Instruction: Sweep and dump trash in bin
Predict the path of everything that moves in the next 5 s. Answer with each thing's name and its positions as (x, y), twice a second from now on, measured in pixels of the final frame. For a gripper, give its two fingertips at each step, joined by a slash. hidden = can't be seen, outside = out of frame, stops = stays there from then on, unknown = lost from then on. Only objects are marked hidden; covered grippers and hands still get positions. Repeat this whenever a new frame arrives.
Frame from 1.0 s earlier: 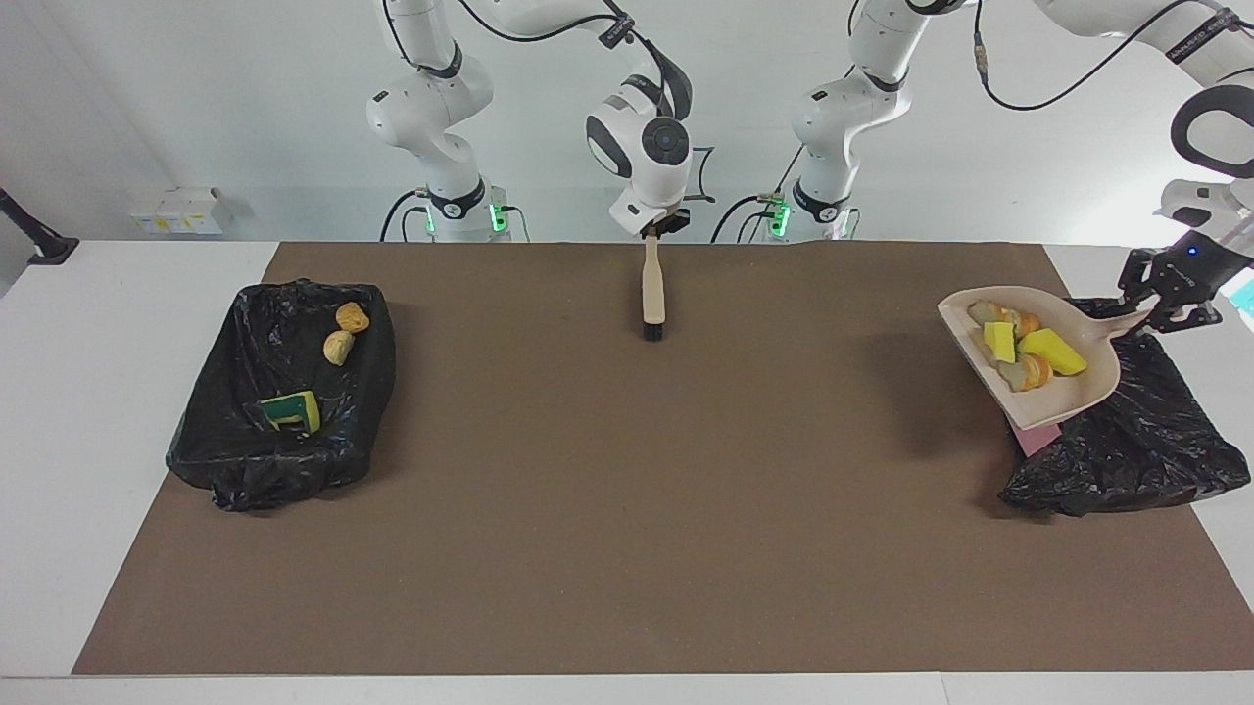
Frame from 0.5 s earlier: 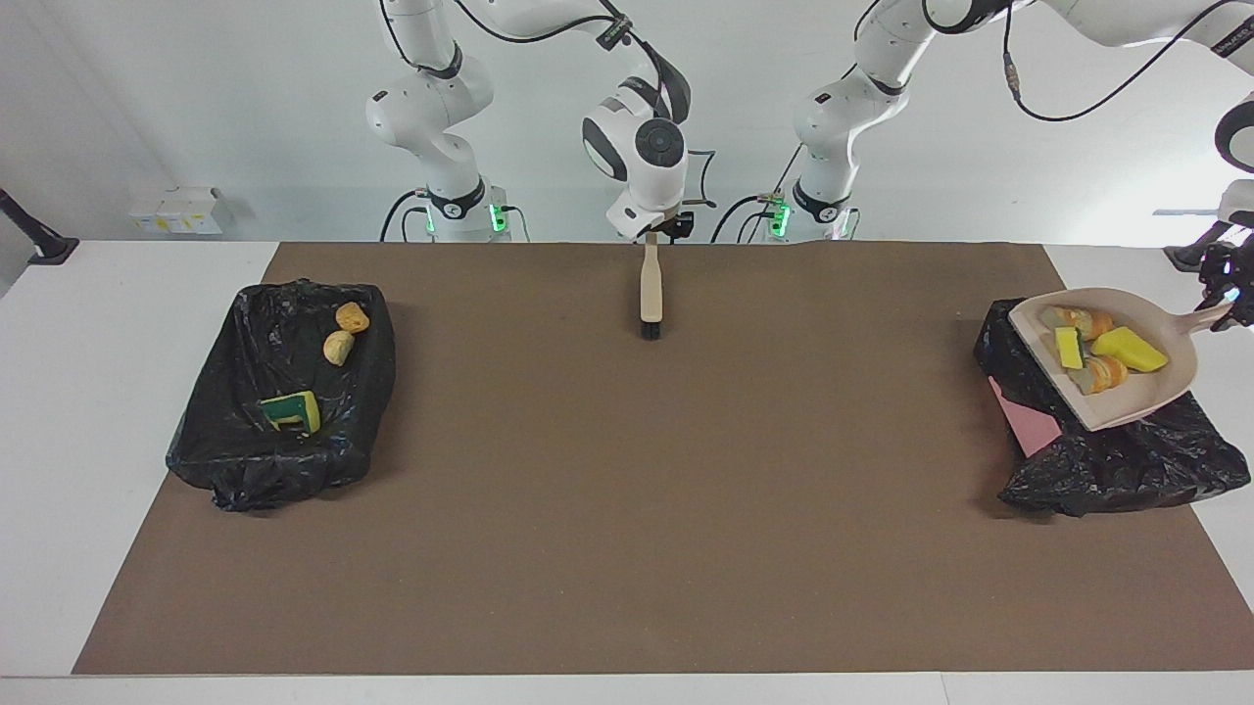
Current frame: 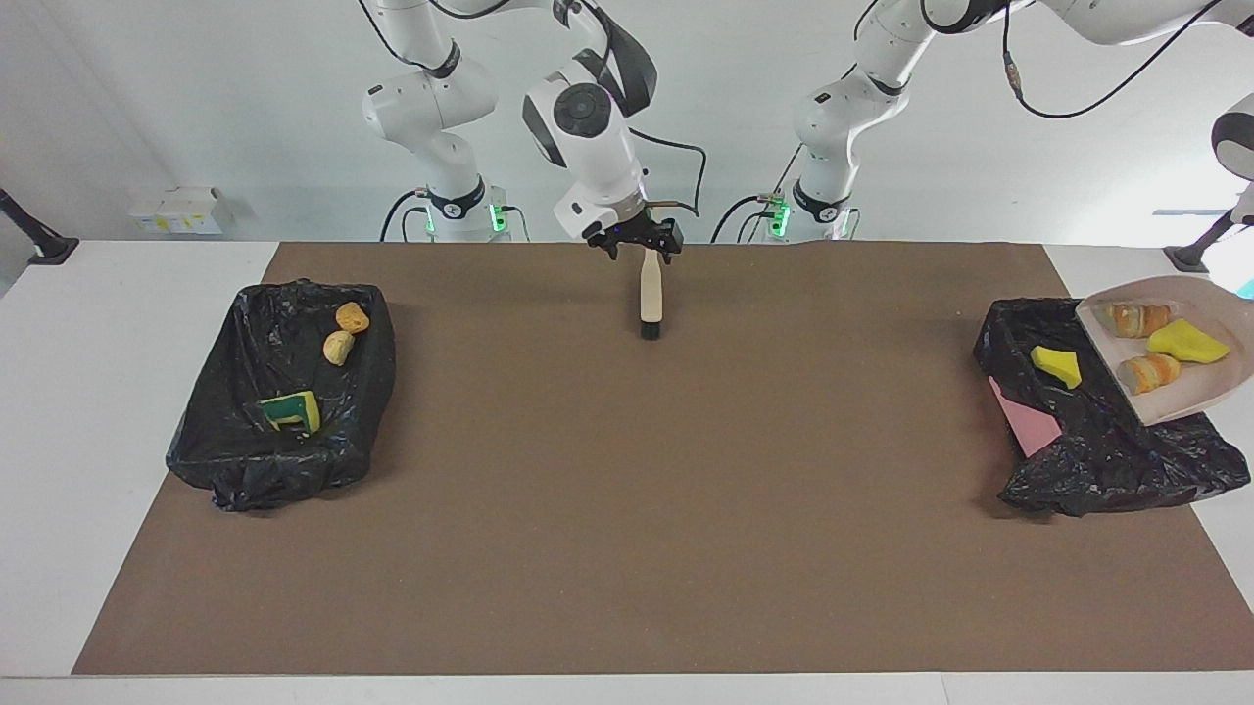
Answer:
beige dustpan: (1174, 347) (1187, 335) (1198, 315) (1123, 331) (1014, 359) (917, 379) (804, 385) (703, 422) (676, 436) stops
yellow and green sponge: (1187, 343) (1167, 359) (1139, 377) hidden (1105, 386) stops
toy bread roll: (1136, 319) (1112, 339) (1086, 359) hidden (1082, 362) stops
toy bread roll: (1150, 372) (1128, 390) (1095, 402) stops
robot's left gripper: outside outside outside (1219, 240)/(1239, 253) (1074, 268)/(1095, 278) (946, 290)/(966, 297) (805, 292)/(825, 296) (699, 346)/(717, 349) (663, 361)/(684, 363) (670, 369)/(724, 368) (765, 392)/(821, 387)
robot's right gripper: (614, 257)/(664, 261) (491, 245)/(549, 251) (388, 222)/(455, 236) (341, 220)/(411, 232) (325, 223)/(395, 236) (301, 220)/(372, 232) (305, 219)/(377, 230) stops

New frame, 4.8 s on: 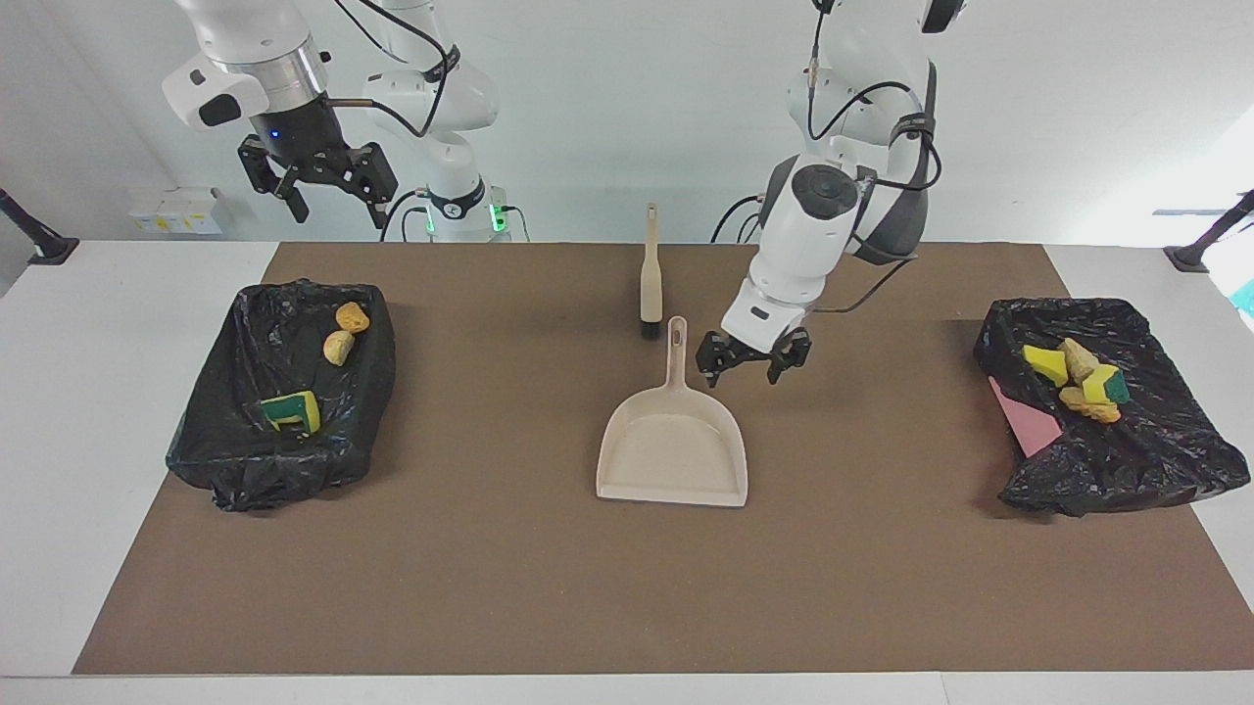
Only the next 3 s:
robot's left gripper: (714, 384)/(769, 381) (819, 383)/(878, 380) (915, 370)/(975, 368) (972, 349)/(1034, 348) (978, 310)/(1043, 311) (980, 279)/(1048, 282) (979, 263)/(1047, 266)

